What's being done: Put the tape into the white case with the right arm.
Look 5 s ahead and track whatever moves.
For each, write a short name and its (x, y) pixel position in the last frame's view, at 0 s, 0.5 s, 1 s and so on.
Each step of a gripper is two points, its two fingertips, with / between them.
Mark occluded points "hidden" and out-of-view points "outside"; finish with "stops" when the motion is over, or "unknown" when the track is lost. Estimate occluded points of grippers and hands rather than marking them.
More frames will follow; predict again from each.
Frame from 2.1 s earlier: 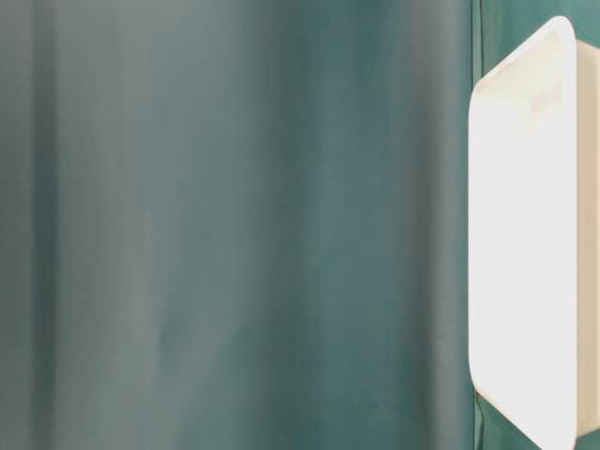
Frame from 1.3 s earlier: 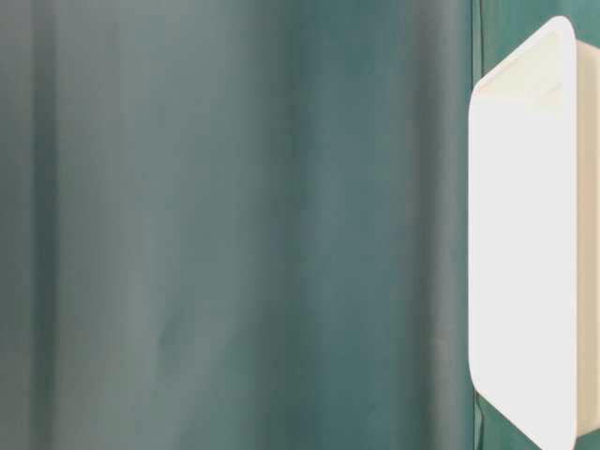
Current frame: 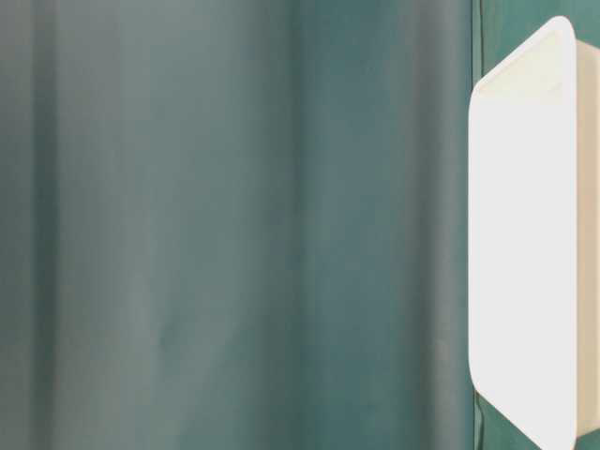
robot's right gripper: outside outside outside outside outside/(506, 48) (595, 121)/(535, 159) outside/(592, 185) outside outside outside outside

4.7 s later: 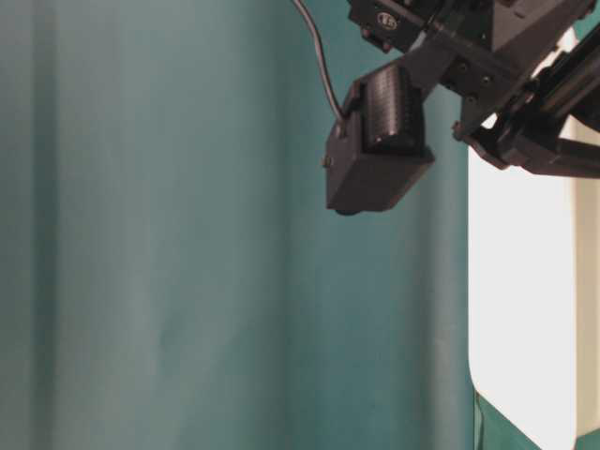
red tape roll: hidden hidden (579, 190) (564, 205) (496, 209) (466, 201) (464, 174) (496, 142) (531, 141) stops
robot's right gripper: outside outside outside outside/(594, 174) (512, 207)/(504, 208) (465, 210)/(460, 208) (487, 176)/(482, 174) (491, 143)/(485, 142) (502, 142)/(476, 136) (494, 29)/(466, 33) outside

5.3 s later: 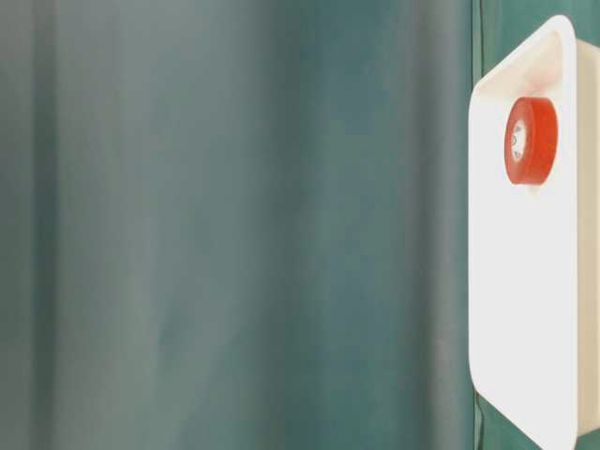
robot's right gripper: outside outside outside (593, 112)/(551, 131) outside/(587, 328) outside outside outside outside outside outside

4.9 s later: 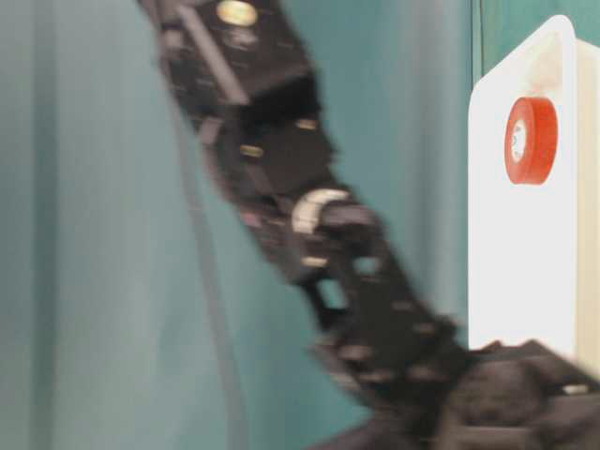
yellow tape roll: hidden hidden (525, 432) (479, 390) (469, 346) (468, 326) (464, 321) (510, 318) (537, 317) stops
robot's right gripper: outside outside outside (463, 402)/(459, 395) (483, 357)/(478, 350) (471, 335)/(467, 329) (464, 336)/(460, 330) (472, 347)/(451, 316) (477, 282)/(455, 256) (471, 137)/(450, 128) outside

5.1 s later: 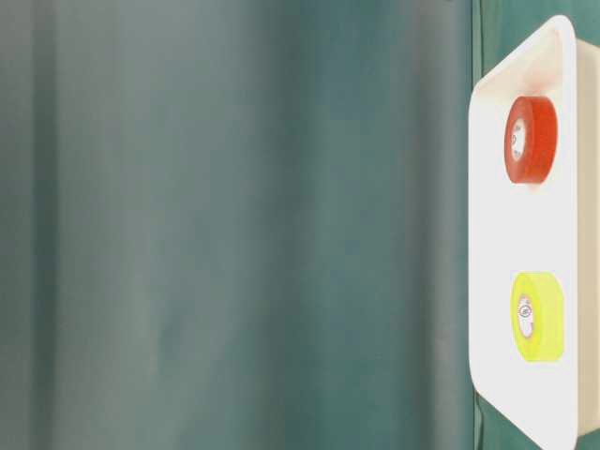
robot's right gripper: outside outside outside outside outside/(557, 146) outside/(598, 291) outside outside outside outside outside

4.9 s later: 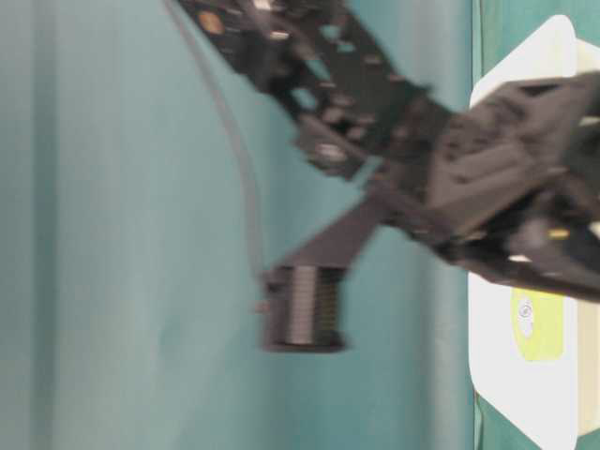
black tape roll: hidden hidden hidden (492, 260) (475, 246) (484, 239) (510, 235) (525, 233) stops
robot's right gripper: outside outside (527, 292)/(522, 289) (465, 255)/(462, 252) (450, 237)/(448, 233) (448, 241)/(437, 229) (465, 245)/(437, 215) (479, 145)/(447, 126) (476, 46)/(446, 43) outside outside

